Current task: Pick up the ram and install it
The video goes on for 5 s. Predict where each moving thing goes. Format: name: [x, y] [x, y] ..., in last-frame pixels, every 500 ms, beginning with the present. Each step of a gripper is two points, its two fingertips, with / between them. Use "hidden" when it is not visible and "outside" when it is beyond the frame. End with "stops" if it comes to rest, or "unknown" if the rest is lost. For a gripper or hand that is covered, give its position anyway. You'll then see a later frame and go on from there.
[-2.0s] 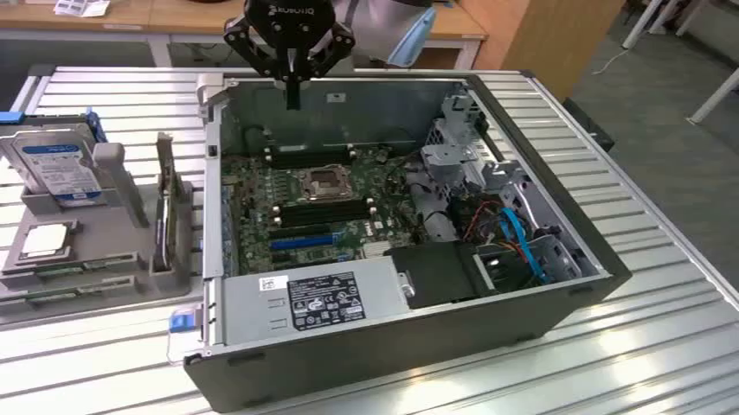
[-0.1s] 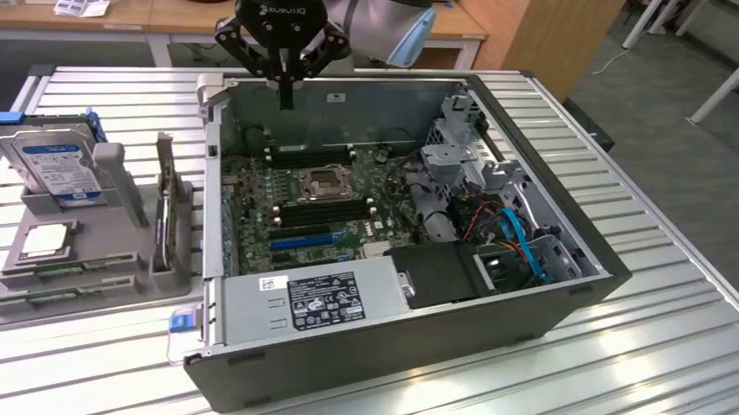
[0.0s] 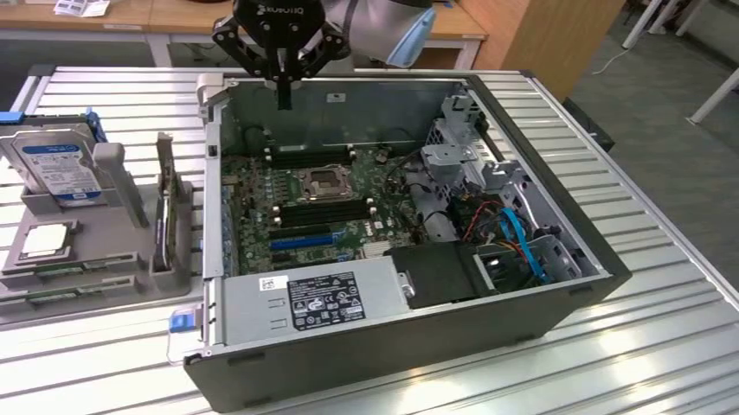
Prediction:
black two-finger gripper: [281, 108]/[288, 108] [273, 109]/[280, 109] [266, 110]/[273, 110] [260, 110]/[267, 110] [252, 110]/[259, 110] [245, 110]/[253, 110] [235, 110]/[243, 110] [224, 110]/[233, 110] [214, 110]/[222, 110] [204, 111]/[212, 111] [193, 111]/[202, 111]

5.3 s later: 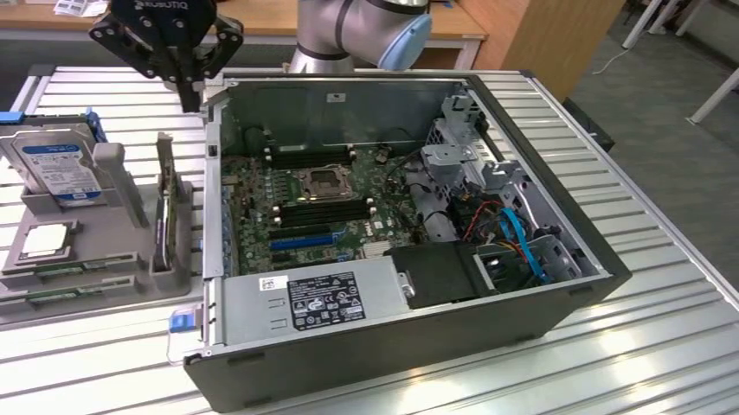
black two-finger gripper: [187, 111]/[195, 111] [173, 112]/[181, 112] [161, 112]/[170, 112] [146, 113]/[155, 113] [132, 113]/[141, 113] [117, 113]/[126, 113] [101, 114]/[111, 114] [86, 114]/[95, 114] [70, 115]/[79, 115] [55, 115]/[64, 115] [40, 116]/[50, 116]

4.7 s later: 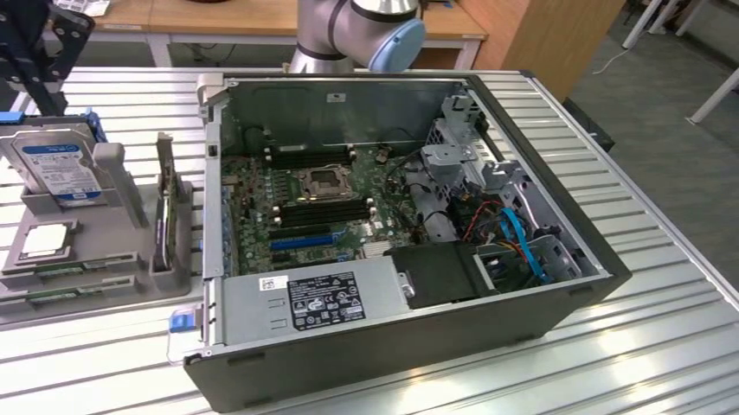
black two-finger gripper: [48, 115]/[58, 115] [34, 116]/[45, 116] [20, 116]/[30, 116] [5, 116]/[15, 116] [2, 116]/[12, 116] [2, 117]/[11, 117] [1, 122]/[9, 122] [1, 126]/[6, 126] [0, 129]/[5, 129] stops

